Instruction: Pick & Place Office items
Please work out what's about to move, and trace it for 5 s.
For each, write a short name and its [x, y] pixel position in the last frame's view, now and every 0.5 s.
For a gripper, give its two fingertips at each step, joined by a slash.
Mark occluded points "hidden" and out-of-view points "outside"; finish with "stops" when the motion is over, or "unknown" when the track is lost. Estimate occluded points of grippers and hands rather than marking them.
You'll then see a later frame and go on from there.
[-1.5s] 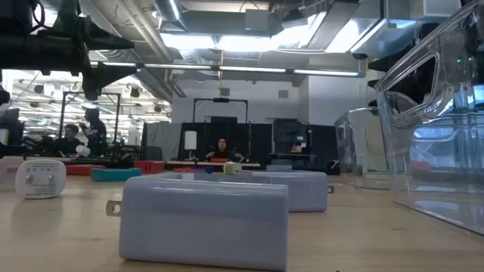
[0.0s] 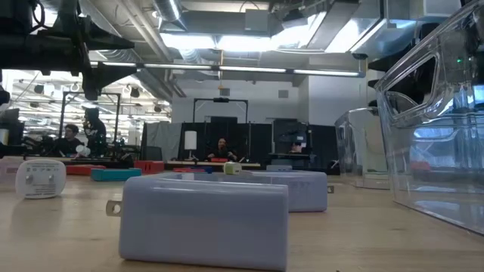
robot's left gripper: [138, 71]/[136, 48] [138, 71]/[136, 48] [138, 70]/[136, 47] [135, 76]/[138, 54] [128, 79]/[135, 59] [126, 65]/[135, 47] [151, 71]/[167, 64] [156, 116]/[174, 117] [142, 152]/[165, 151] [133, 169]/[156, 172] [138, 169]/[153, 171]
robot's right gripper: [367, 67]/[367, 84] [367, 67]/[367, 84] [367, 67]/[367, 84] [367, 70]/[369, 86] [368, 65]/[369, 91] [379, 75]/[386, 96] [384, 70]/[391, 92] [378, 66]/[384, 88] [382, 54]/[384, 78] [384, 45]/[384, 70] [389, 43]/[390, 67]

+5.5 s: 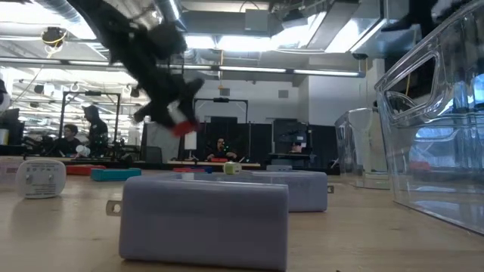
red charger block: [186, 127] [213, 73] [223, 84] [232, 95] [235, 93] [237, 90] [240, 93] [263, 61] hidden [377, 59] [426, 131]
robot's left gripper: [188, 128]/[201, 122] [212, 74]/[223, 75] [221, 87]/[233, 86] [233, 104]/[244, 100] [236, 100]/[246, 96] [239, 94]/[249, 92] [238, 88]/[252, 82] [234, 92]/[248, 85] [227, 103]/[240, 98] stops
robot's right gripper: [378, 29]/[383, 51] [318, 32]/[330, 50] [265, 46]/[279, 73] [241, 77]/[261, 106] [229, 79]/[248, 109] [234, 86]/[241, 97] [235, 87]/[241, 98] [259, 65]/[265, 75] outside/[291, 6] [347, 37]/[353, 49] [422, 136]/[432, 138]

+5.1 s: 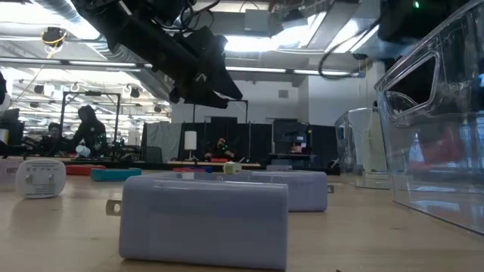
red charger block: [438, 149] [433, 166] [430, 167] [426, 168] stops
slim red flash drive: [188, 171] [188, 171] [188, 171] [188, 171] [188, 171] [188, 171] [190, 171] [210, 138] [242, 84] [248, 26] [250, 34]
robot's left gripper: [227, 107]/[241, 98] [227, 107]/[241, 99] [223, 108]/[238, 101] [209, 139]/[210, 137] [202, 146]/[189, 149] [202, 153]/[184, 155] [202, 181]/[183, 184] [199, 177]/[190, 178] [252, 86]/[253, 86] [253, 14]/[256, 6] [251, 54]/[257, 52]
robot's right gripper: [429, 149]/[440, 150] [417, 164]/[432, 166] [405, 152]/[433, 159] [376, 88]/[383, 99] [363, 90]/[376, 99] [339, 76]/[355, 91] [336, 73]/[353, 90] [334, 75]/[352, 89] [300, 41]/[318, 62] [290, 11]/[303, 37] [271, 27]/[282, 54]

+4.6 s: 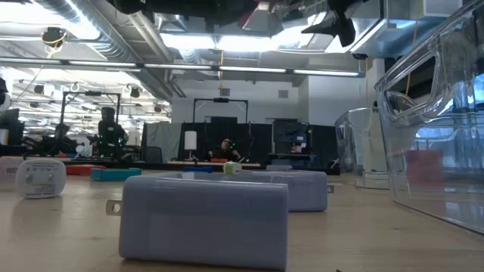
slim red flash drive: [248, 14] [250, 39] [252, 63] [254, 73] [255, 73] [263, 78] hidden hidden hidden hidden hidden
robot's left gripper: [253, 14]/[257, 7] [254, 61]/[259, 59] [257, 72]/[262, 72] [259, 72]/[264, 71] [258, 72]/[264, 71] [254, 65]/[264, 57] [222, 79]/[233, 72] [200, 98]/[210, 95] [194, 103]/[205, 100] [199, 102]/[214, 93] [203, 100]/[219, 90]
robot's right gripper: [290, 6]/[301, 33] [265, 37]/[278, 64] [249, 61]/[263, 87] [252, 67]/[260, 81] [254, 71]/[257, 76] [264, 74]/[267, 79] [269, 69]/[272, 74] outside outside outside outside

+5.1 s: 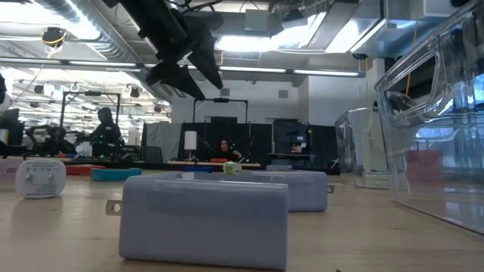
teal rectangular stick: [116, 175] [116, 175] [116, 175] [116, 175] [116, 175] [116, 175] [142, 150] [209, 57] hidden [251, 48] [252, 53]
robot's left gripper: [204, 100]/[220, 90] [204, 99]/[220, 89] [200, 102]/[214, 93] [136, 125]/[144, 125] [114, 161]/[117, 171] [104, 179]/[103, 186] [117, 166]/[118, 169] [221, 58]/[227, 47] outside [246, 37]/[252, 28] [239, 97]/[246, 92]
robot's right gripper: outside outside outside [464, 16]/[466, 66] outside/[419, 40] outside/[415, 38] outside/[397, 33] outside/[353, 22] outside outside [254, 30]/[272, 66]

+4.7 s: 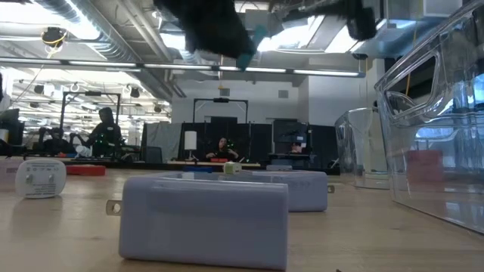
teal rectangular stick: [251, 48] [253, 56] [254, 64] [256, 70] [257, 68] [278, 67] [365, 33] [434, 6] hidden hidden hidden
robot's left gripper: [248, 65]/[254, 58] [241, 97]/[247, 92] [253, 82]/[256, 80] [252, 78]/[255, 79] [254, 75]/[256, 74] [250, 77]/[256, 74] [241, 85]/[245, 85] [230, 95]/[234, 96] [230, 96]/[235, 96] [229, 97]/[236, 96] [202, 117]/[212, 114]
robot's right gripper: outside/[288, 23] [249, 47]/[269, 82] [249, 54]/[266, 82] [255, 64]/[262, 75] [255, 62]/[260, 71] [265, 70]/[271, 78] [317, 15]/[321, 26] outside outside outside outside

